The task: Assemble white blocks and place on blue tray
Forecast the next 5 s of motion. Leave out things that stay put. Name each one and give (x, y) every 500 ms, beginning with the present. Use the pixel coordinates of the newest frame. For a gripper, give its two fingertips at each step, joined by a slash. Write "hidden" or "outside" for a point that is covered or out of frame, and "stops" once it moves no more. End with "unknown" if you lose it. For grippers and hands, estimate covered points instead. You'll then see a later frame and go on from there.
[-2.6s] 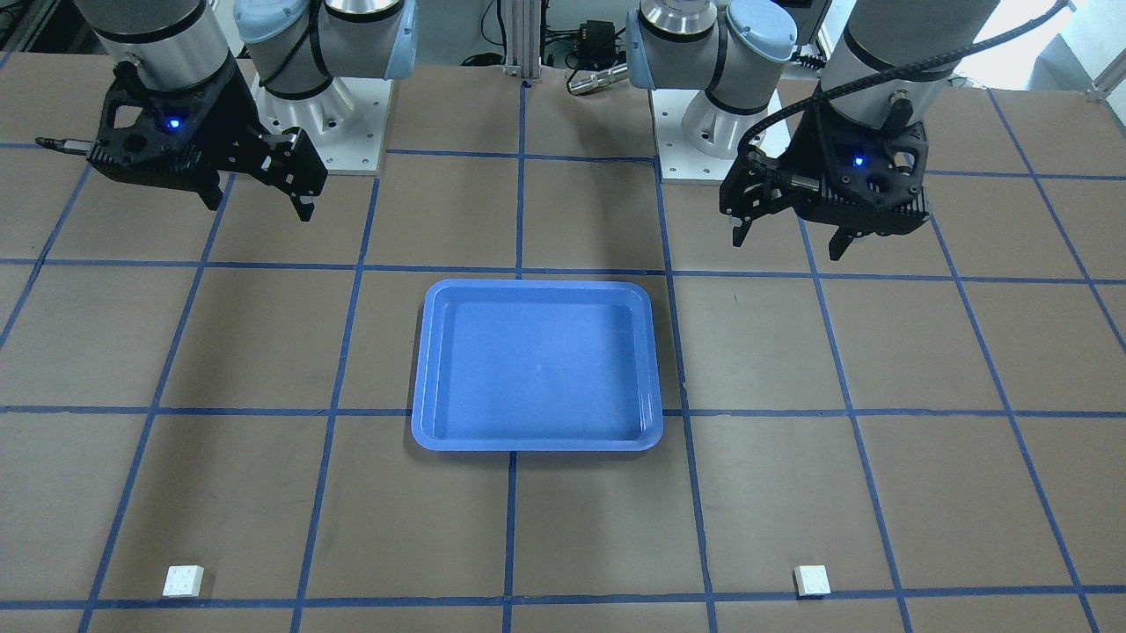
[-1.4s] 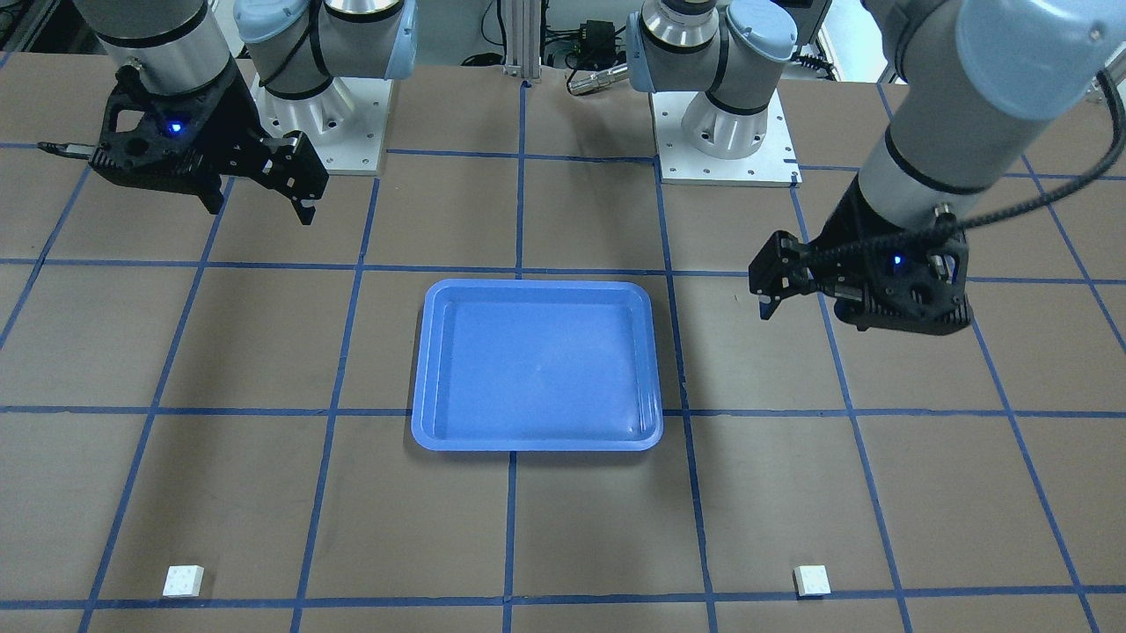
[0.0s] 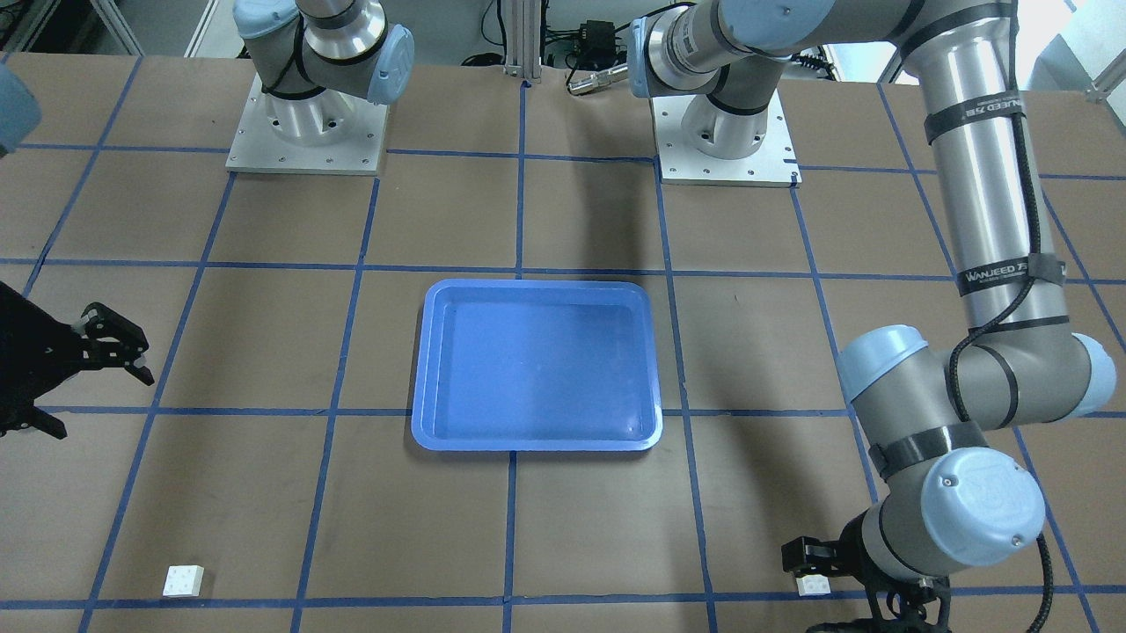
white block: (811, 582) (811, 582) hidden hidden hidden hidden hidden (644, 406) hidden hidden hidden
robot's left gripper: (873, 574)/(799, 568) (855, 577)/(787, 572) (836, 588)/(777, 583) (833, 587)/(780, 584) (825, 585)/(790, 584) (809, 572)/(783, 571) (741, 504)/(715, 503) (664, 417)/(638, 419) (612, 371)/(587, 374) (573, 369)/(548, 370) (565, 367)/(542, 367)
robot's right gripper: (148, 381)/(68, 430) (118, 440)/(47, 503) (123, 480)/(64, 547) (133, 510)/(79, 582) (151, 514)/(108, 588) (171, 533)/(133, 610) (178, 545)/(149, 623) (183, 539)/(157, 615) (187, 539)/(164, 611) (189, 544)/(169, 605) (184, 551)/(175, 579)

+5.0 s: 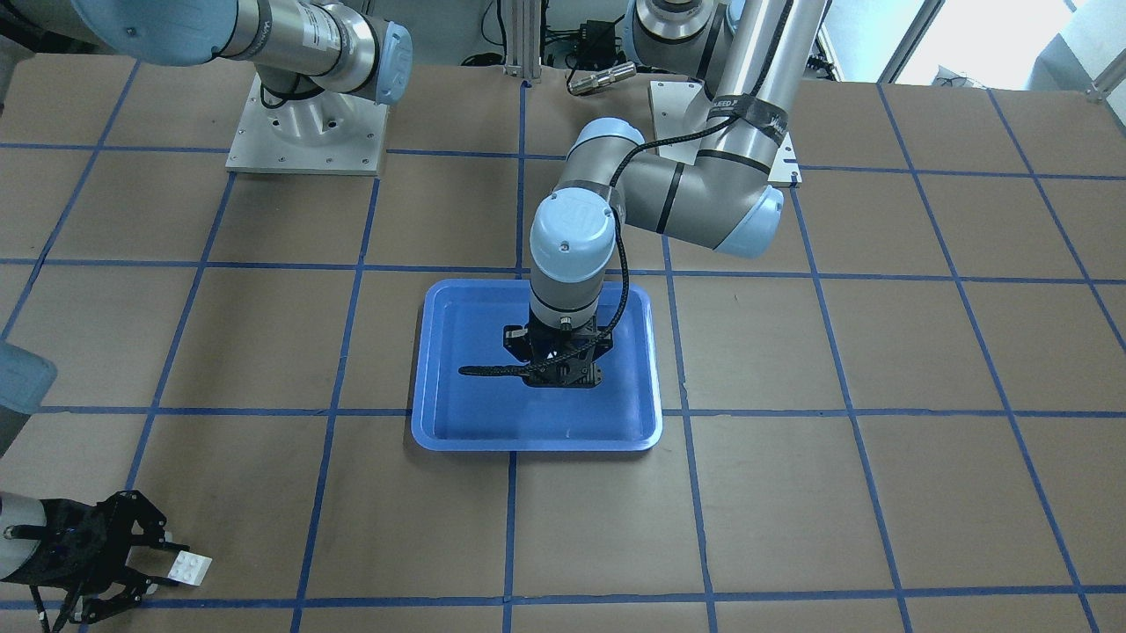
white block: (190, 570) (184, 551) (230, 521) (292, 483) (363, 437) (434, 391) (477, 370) (498, 367) (520, 365) (528, 362) (531, 360)
robot's left gripper: (565, 367)/(542, 367) (562, 364)/(539, 364) (565, 358)/(538, 359) (571, 360)/(532, 360) (592, 366)/(549, 367) (610, 356)/(588, 355) (591, 347)/(590, 347) (586, 348)/(586, 348) stops
robot's right gripper: (184, 551)/(175, 579) (180, 534)/(172, 562) (205, 507)/(198, 536) (301, 455)/(299, 484) (359, 398)/(359, 424) (421, 369)/(422, 392) (479, 358)/(480, 380) (500, 366)/(502, 387) (510, 358)/(512, 378) (514, 353)/(516, 374) (520, 349)/(523, 369)

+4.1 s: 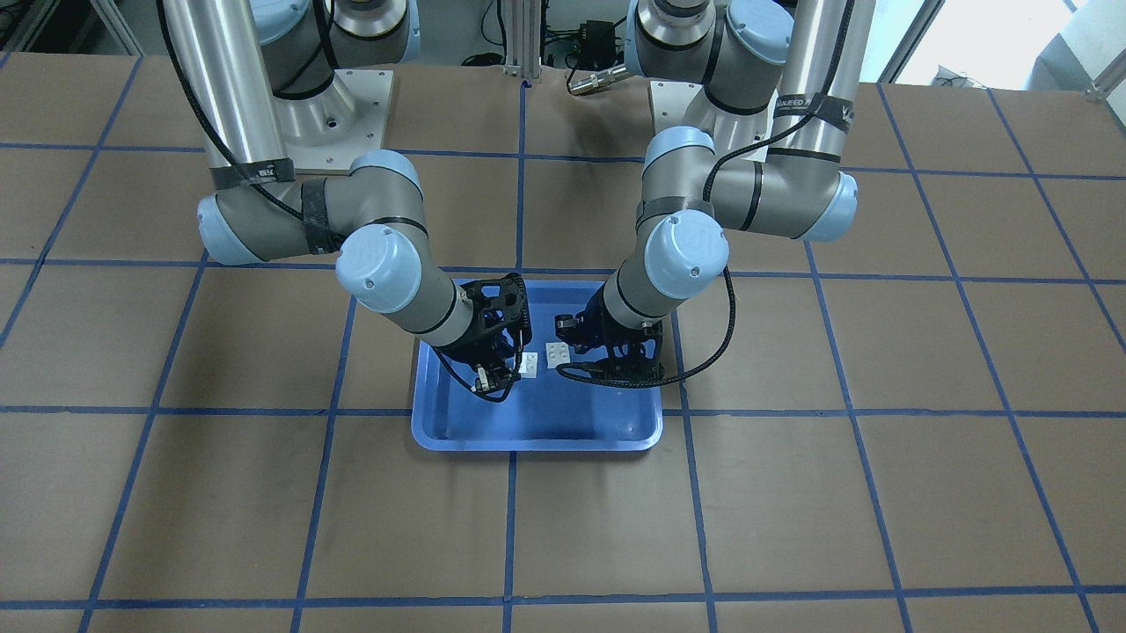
robot's right gripper: (512, 355)/(515, 376) (516, 352)/(518, 373) (520, 349)/(523, 369) (520, 346)/(523, 366) (519, 343)/(522, 363) (520, 347)/(523, 367) (521, 349)/(523, 369) (518, 338)/(521, 377) (511, 326)/(495, 376) (475, 343)/(425, 388) (409, 349)/(346, 390)

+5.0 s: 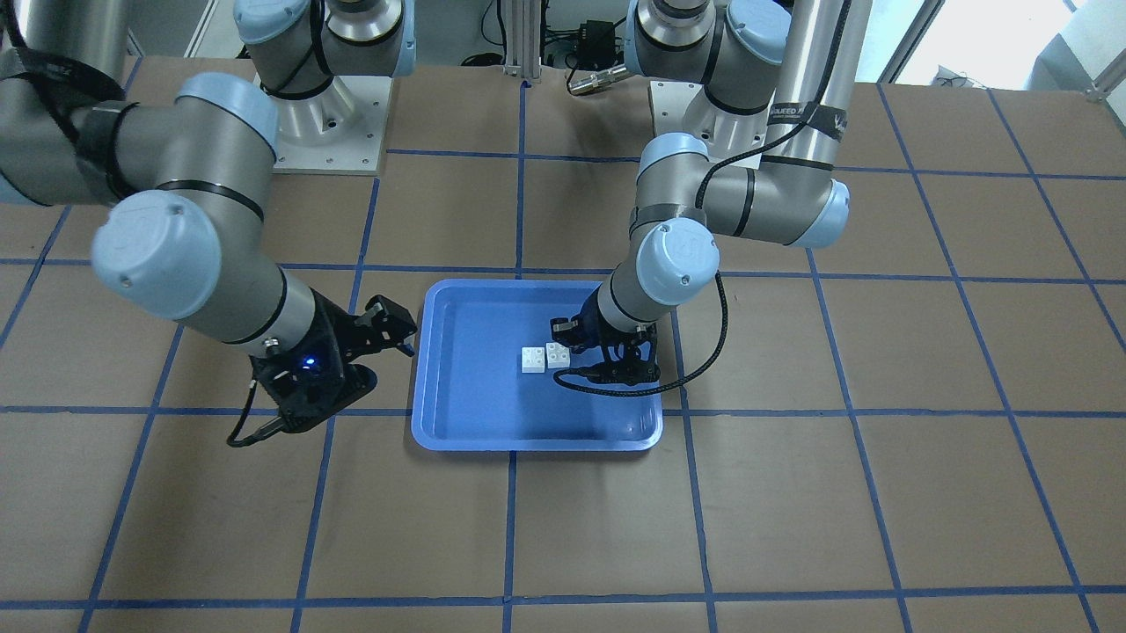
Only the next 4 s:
robot's left gripper: (575, 346)/(574, 346) (571, 345)/(570, 345) (569, 351)/(568, 351) (561, 353)/(560, 353) (559, 353)/(559, 353) (603, 345)/(600, 345) (710, 311)/(692, 310) (775, 267)/(712, 264) (787, 223)/(705, 211)
robot's right gripper: (409, 349)/(346, 390) (323, 350)/(248, 375) (295, 312)/(213, 310) (287, 289)/(205, 277) (289, 265)/(203, 252) (271, 252)/(185, 231) (296, 238)/(210, 218) (306, 239)/(220, 220) (296, 241)/(211, 221)

